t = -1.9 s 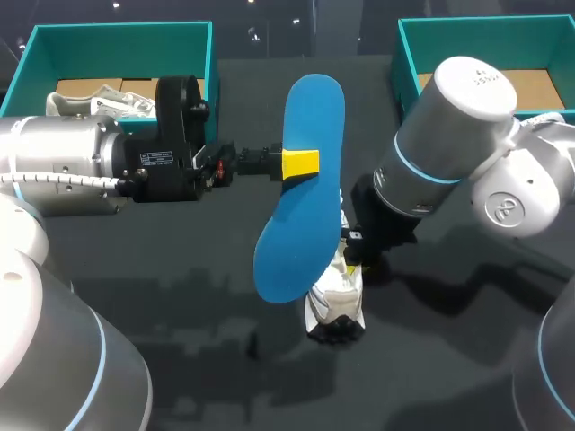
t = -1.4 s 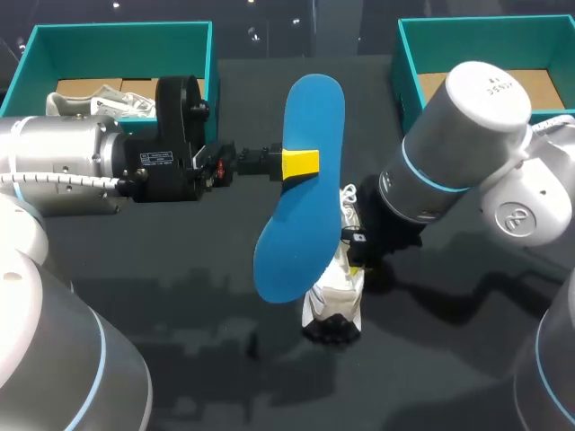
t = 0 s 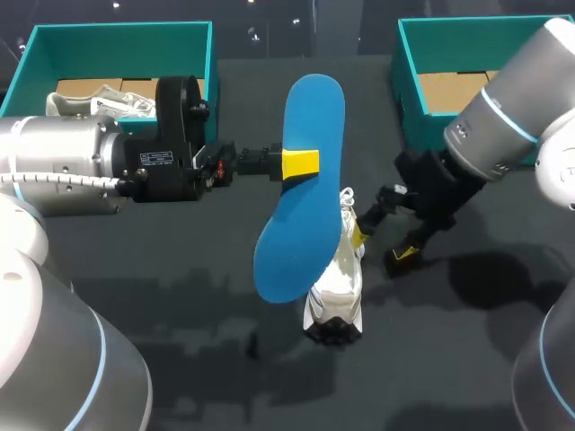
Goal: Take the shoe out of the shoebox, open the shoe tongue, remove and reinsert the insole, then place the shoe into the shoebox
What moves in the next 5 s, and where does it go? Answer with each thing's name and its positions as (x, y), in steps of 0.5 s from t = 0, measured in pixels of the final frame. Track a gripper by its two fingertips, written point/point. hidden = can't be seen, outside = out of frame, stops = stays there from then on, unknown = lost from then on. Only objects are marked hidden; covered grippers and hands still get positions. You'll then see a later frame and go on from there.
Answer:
blue and black insole: (303, 192) (295, 157) (307, 136) (323, 118) (313, 128) (304, 136) (316, 141) (328, 146) (340, 151) (350, 152) (353, 152)
robot's left gripper: (319, 159)/(319, 160) (309, 139)/(309, 141) (317, 131)/(317, 134) (322, 122)/(322, 125) (326, 146)/(326, 148) (323, 152)/(323, 154) (331, 168)/(331, 169) (339, 173)/(339, 175) (354, 173)/(354, 175) (364, 174)/(363, 176) (368, 174)/(367, 176)
robot's right gripper: (354, 245)/(391, 255) (368, 210)/(395, 234) (384, 198)/(396, 229) (387, 174)/(391, 209) (389, 151)/(391, 190) (395, 139)/(396, 179) (390, 124)/(393, 158) (385, 124)/(388, 156) (369, 128)/(371, 157) (360, 134)/(362, 149) (354, 137)/(355, 147)

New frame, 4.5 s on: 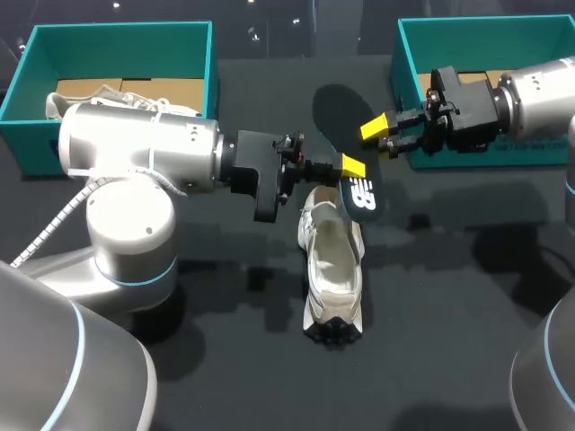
blue and black insole: (350, 152) (353, 152) (355, 150) (357, 149) (362, 156) stops
robot's left gripper: (364, 174)/(363, 176) (368, 174)/(367, 176) (370, 176)/(369, 177) (370, 172)/(367, 178) (334, 147)/(318, 179) (313, 127)/(292, 165) (315, 82)/(278, 119) (328, 53)/(284, 89) (379, 46)/(323, 72) (414, 54)/(353, 66) (418, 67)/(360, 64)
robot's right gripper: (360, 134)/(362, 149) (354, 137)/(355, 147) (352, 140)/(353, 146) (352, 143)/(353, 144) (358, 152)/(358, 154) stops

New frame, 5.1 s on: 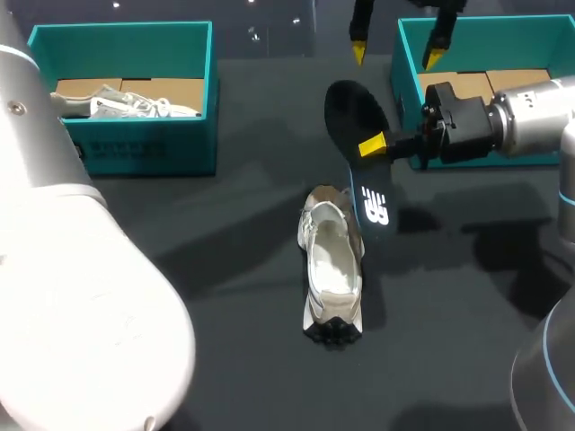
blue and black insole: (362, 156) (362, 156) (362, 156) (362, 156) (362, 156) (362, 156) (362, 156) (359, 156) (348, 158) (335, 162) (332, 163)
robot's left gripper: (420, 67)/(362, 63) (428, 58)/(370, 55) (398, 73)/(338, 76) (371, 87)/(314, 105) (361, 80)/(311, 110) (329, 90)/(287, 125) (317, 101)/(288, 140) (309, 108)/(297, 148) (320, 115)/(319, 148) (329, 126)/(327, 144) (335, 131)/(333, 144)
robot's right gripper: (359, 152)/(359, 153) (359, 152)/(359, 153) (359, 152)/(359, 153) (359, 152)/(359, 153) (359, 152)/(359, 153) (359, 152)/(359, 153) (358, 152)/(358, 153) (357, 150)/(357, 152) (343, 150)/(343, 152) (330, 153)/(330, 155) (326, 156)/(326, 158)

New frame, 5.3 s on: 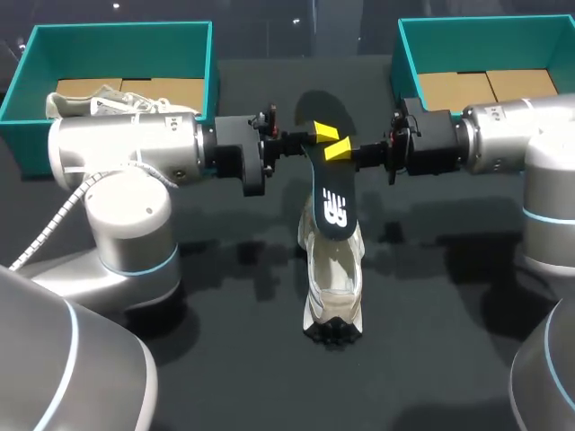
blue and black insole: (330, 164) (320, 172) (310, 180) (302, 188) (301, 204) (304, 226) (308, 239) (324, 248) (337, 251) (335, 252) (337, 257)
robot's left gripper: (337, 138)/(337, 141) (331, 140)/(330, 142) (315, 157)/(314, 159) (304, 156)/(303, 159) (312, 177)/(311, 180) (316, 213)/(316, 216) (316, 222)/(316, 226) (334, 238)/(334, 242) (344, 245)/(344, 249) (344, 249)/(344, 252) (349, 259)/(349, 263)
robot's right gripper: (324, 155)/(324, 157) (353, 149)/(352, 167) (386, 147)/(381, 176) (413, 174)/(407, 178) (421, 193)/(415, 184) (431, 237)/(429, 211) (426, 241)/(427, 213) (409, 274)/(410, 233) (404, 286)/(406, 242) (391, 296)/(393, 254) (384, 300)/(386, 258)

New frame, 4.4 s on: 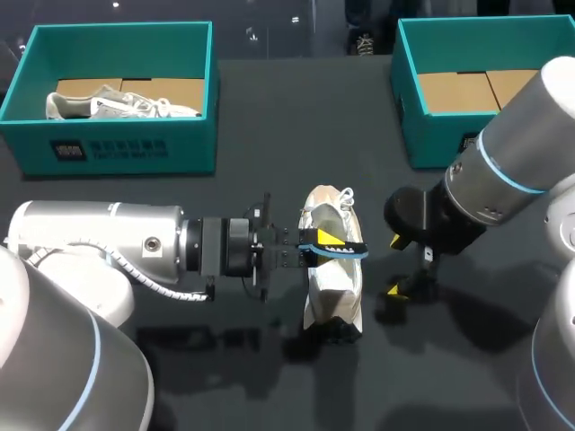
blue and black insole: (334, 251) (336, 256) (335, 260) (333, 262) (340, 265) (339, 264) (339, 263) (338, 264) (336, 270) stops
robot's left gripper: (343, 249)/(343, 252) (349, 255)/(349, 258) (344, 265)/(344, 269) (344, 266)/(344, 270) (350, 270)/(350, 273) (355, 265)/(355, 269) (351, 266)/(351, 269) (345, 266)/(345, 269) (346, 257)/(346, 272) (352, 253)/(351, 275) (348, 269)/(348, 272)
robot's right gripper: (394, 296)/(395, 253) (385, 299)/(387, 257) (377, 302)/(379, 259) stops

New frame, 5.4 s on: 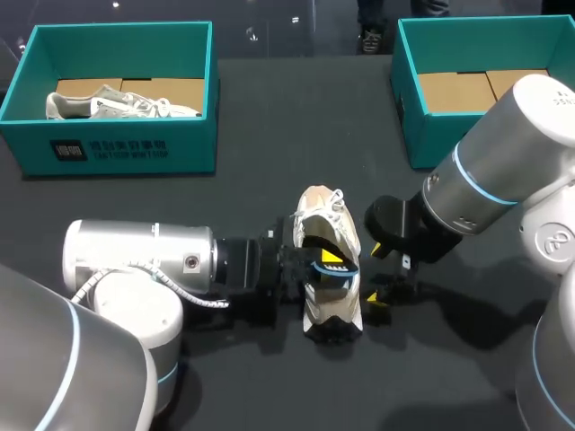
robot's left gripper: (340, 265)/(340, 268) (348, 255)/(347, 278) (344, 269)/(344, 272) (346, 262)/(346, 265) (346, 255)/(345, 277) (342, 264)/(341, 266) (345, 255)/(344, 277) (335, 273)/(335, 276) (348, 258)/(345, 275) (322, 254)/(314, 278) (292, 261)/(280, 283)

